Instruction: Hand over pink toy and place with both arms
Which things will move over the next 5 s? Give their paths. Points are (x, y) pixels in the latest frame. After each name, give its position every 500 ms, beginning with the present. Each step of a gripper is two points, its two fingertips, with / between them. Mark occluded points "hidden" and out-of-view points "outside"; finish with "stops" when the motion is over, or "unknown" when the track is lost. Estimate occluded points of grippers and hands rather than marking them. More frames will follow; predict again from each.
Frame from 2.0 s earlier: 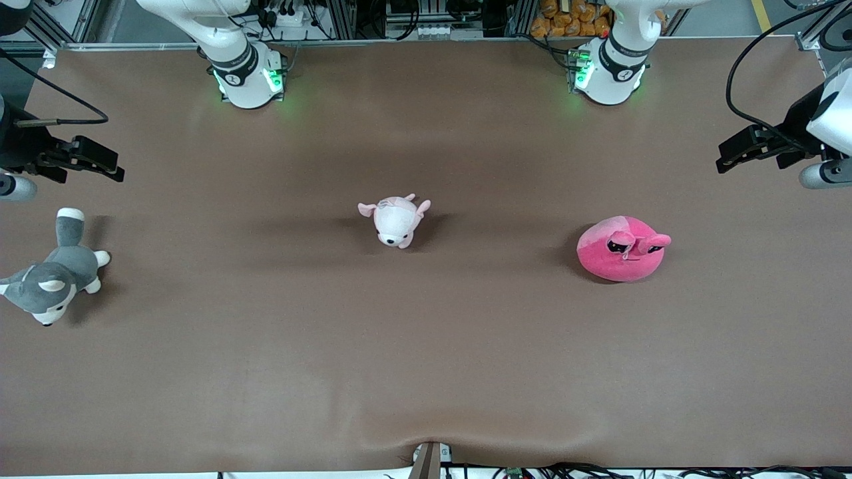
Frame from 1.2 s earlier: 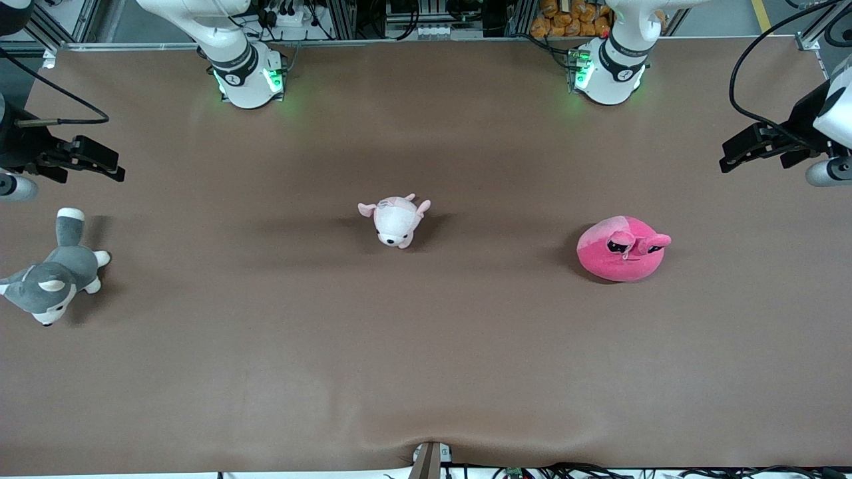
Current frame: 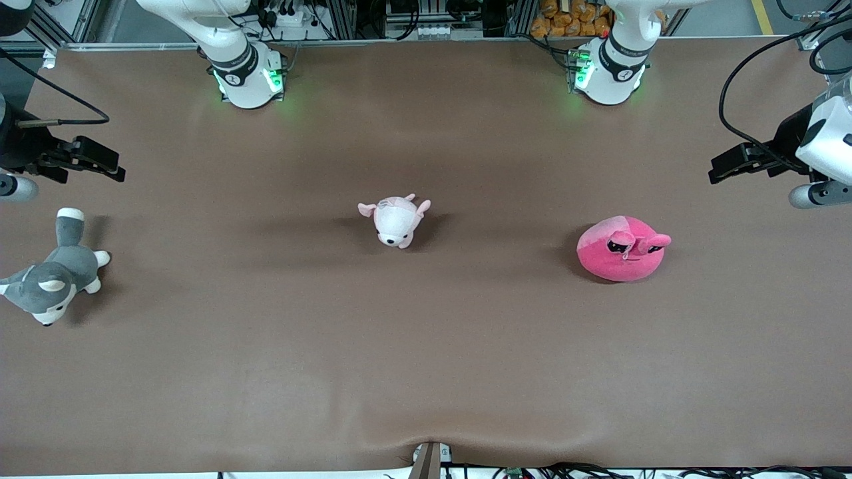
robot's left gripper: (715, 182)/(769, 174) (723, 194)/(775, 183) (723, 200)/(774, 190) (729, 201)/(781, 190) (737, 202)/(788, 190) (733, 204)/(777, 180) (728, 212)/(765, 180) (693, 230)/(716, 190) (677, 245)/(688, 204) (663, 246)/(671, 206) (655, 254)/(662, 217)

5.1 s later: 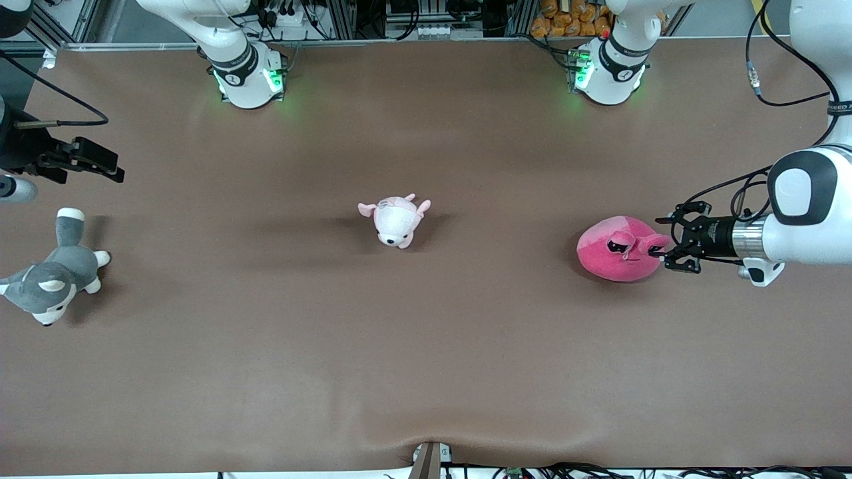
bright pink plush toy: (622, 249) (620, 248) (638, 261) (632, 254) (597, 240) (565, 223) (524, 222) (492, 231) (467, 237) (461, 238) (458, 242)
robot's left gripper: (653, 253)/(659, 220) (652, 242)/(653, 232) (659, 242)/(660, 237) (660, 235)/(661, 230) (636, 220)/(636, 215) (599, 204)/(599, 198) (550, 200)/(551, 194) (489, 207)/(489, 201) (478, 211)/(477, 205) (470, 213)/(469, 207) (470, 213)/(469, 207)
robot's right gripper: (68, 178)/(121, 177) (68, 178)/(121, 177) (68, 179)/(121, 177) (82, 202)/(134, 199) (144, 239)/(191, 238) (215, 254)/(260, 253) (289, 232)/(322, 245) (383, 214)/(408, 240) (411, 206)/(430, 239) (427, 200)/(446, 232) (437, 219)/(442, 228)

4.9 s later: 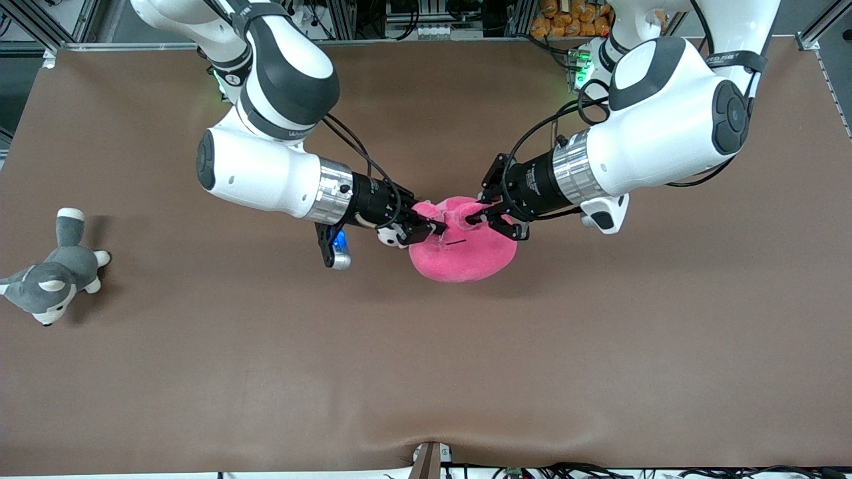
bright pink plush toy: (462, 241) (441, 252) (400, 262) (345, 257) (290, 250) (243, 245) (215, 247) (209, 260) stops
robot's left gripper: (470, 213)/(469, 207) (475, 220)/(473, 210) (533, 255)/(528, 208) (589, 259)/(601, 214) (622, 247)/(647, 210) (674, 233)/(710, 205) (691, 221)/(733, 198) (693, 206)/(738, 185) (700, 199)/(747, 179) (718, 182)/(771, 168) (718, 160)/(770, 148)
robot's right gripper: (437, 214)/(445, 229) (431, 228)/(434, 232) (394, 242)/(396, 247) (300, 244)/(302, 248) (246, 246)/(248, 250) (203, 227)/(205, 232) (185, 234)/(186, 238) (180, 251)/(182, 256) (162, 252)/(172, 273) (136, 255)/(164, 263) (123, 243)/(164, 241)

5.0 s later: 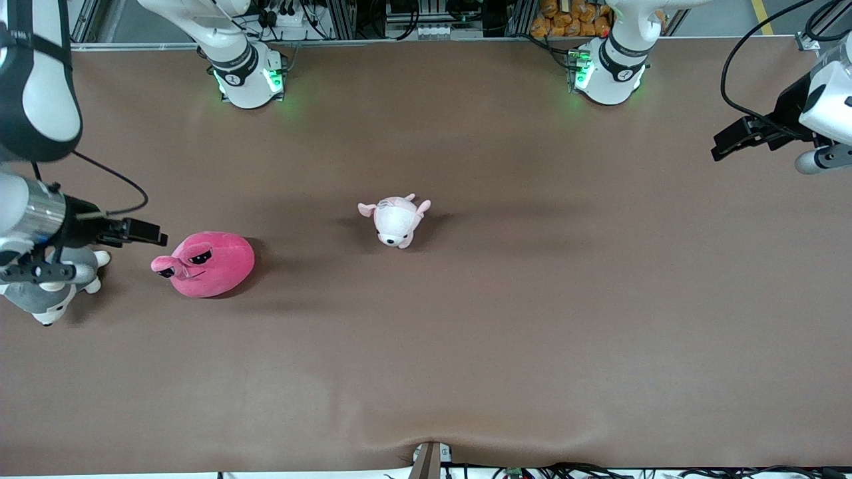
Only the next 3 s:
robot's left gripper: (718, 159)/(770, 147) (714, 151)/(765, 140) (717, 151)/(770, 142) (726, 159)/(782, 151) (727, 167)/(782, 159) (725, 172)/(779, 164) (723, 175)/(777, 168)
robot's right gripper: (122, 242)/(163, 240) (67, 205)/(119, 200) (69, 168)/(121, 168) (56, 166)/(108, 167) (56, 169)/(108, 172) (58, 173)/(108, 179) (61, 174)/(110, 182)

